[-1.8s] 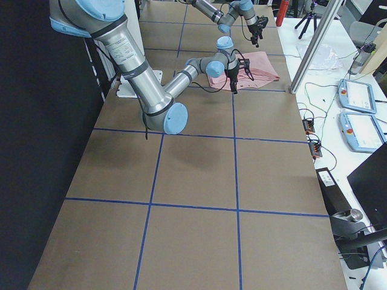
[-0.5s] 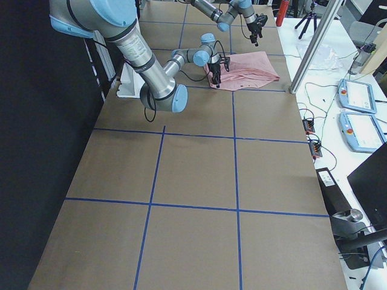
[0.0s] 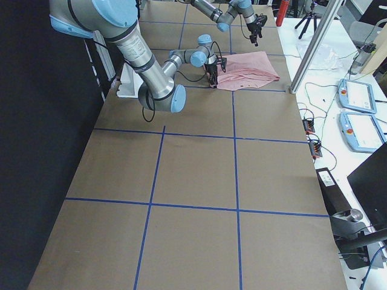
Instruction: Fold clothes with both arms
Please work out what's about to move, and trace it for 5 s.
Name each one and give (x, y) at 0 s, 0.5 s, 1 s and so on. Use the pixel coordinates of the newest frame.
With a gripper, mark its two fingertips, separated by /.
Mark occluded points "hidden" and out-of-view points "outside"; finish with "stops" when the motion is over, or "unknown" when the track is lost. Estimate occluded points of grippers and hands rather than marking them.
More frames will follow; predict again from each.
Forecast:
pink shirt: (244, 71) (239, 74) (235, 77) (230, 79) (223, 82) (217, 85) stops
robot's left gripper: (260, 39)/(256, 47) (260, 39)/(256, 47) (260, 39)/(256, 47) (260, 40)/(256, 47) (259, 40)/(255, 47) (244, 43)/(242, 49) (210, 50)/(209, 55) (190, 62)/(190, 66) (184, 67)/(184, 72) (182, 68)/(182, 73) (182, 68)/(181, 73)
robot's right gripper: (216, 85)/(215, 88) (215, 87)/(215, 87) (212, 89)/(212, 89) (190, 93)/(190, 93) (183, 90)/(183, 93) (185, 78)/(183, 88) (190, 79)/(188, 90) stops

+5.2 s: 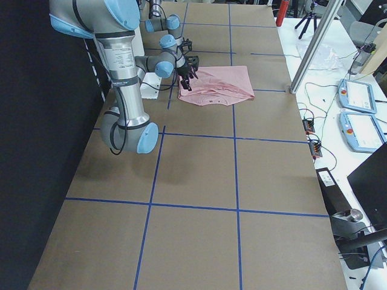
robot's right gripper: (192, 79)/(191, 91) (193, 79)/(191, 91) (193, 80)/(191, 91) (193, 80)/(191, 91) (193, 80)/(191, 91) (193, 81)/(191, 92) (192, 84)/(189, 92) (190, 87)/(187, 94) (187, 90)/(184, 97) (186, 92)/(183, 97) (185, 93)/(182, 99)

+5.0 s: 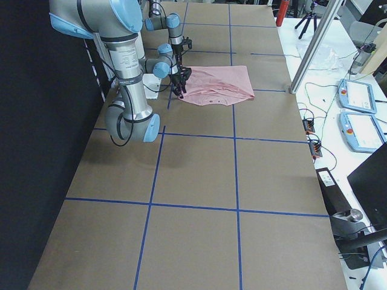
pink shirt: (216, 85) (216, 85) (216, 85) (216, 85) (211, 85) (201, 83) (201, 84) (203, 86) stops
robot's left gripper: (182, 70)/(182, 70) (182, 70)/(182, 70) (182, 70)/(182, 70) (182, 70)/(182, 70) (182, 66)/(182, 66) (175, 46)/(175, 46) (177, 42)/(177, 42) (203, 51)/(203, 51) (230, 53)/(229, 56) (231, 45)/(229, 52) (232, 30)/(228, 36)
robot's right gripper: (185, 93)/(182, 99) (184, 94)/(182, 99) (184, 96)/(182, 98) (183, 97)/(183, 97) (184, 88)/(183, 88) (176, 74)/(176, 74) (176, 74)/(175, 74) (203, 80)/(202, 80) (234, 87)/(232, 92) (241, 85)/(239, 95) (245, 94)/(246, 105)

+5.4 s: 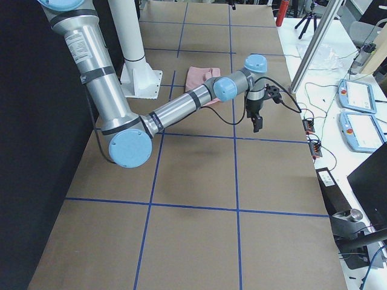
robot's left gripper: (241, 4)/(234, 11) outside outside outside/(211, 0) stops
robot's right gripper: (249, 119)/(256, 132) (234, 185)/(240, 206) (211, 215)/(213, 237) (211, 213)/(213, 236) (212, 212)/(213, 235) (212, 212)/(213, 235) (211, 212)/(213, 235) (210, 213)/(212, 236) (212, 212)/(214, 235) stops

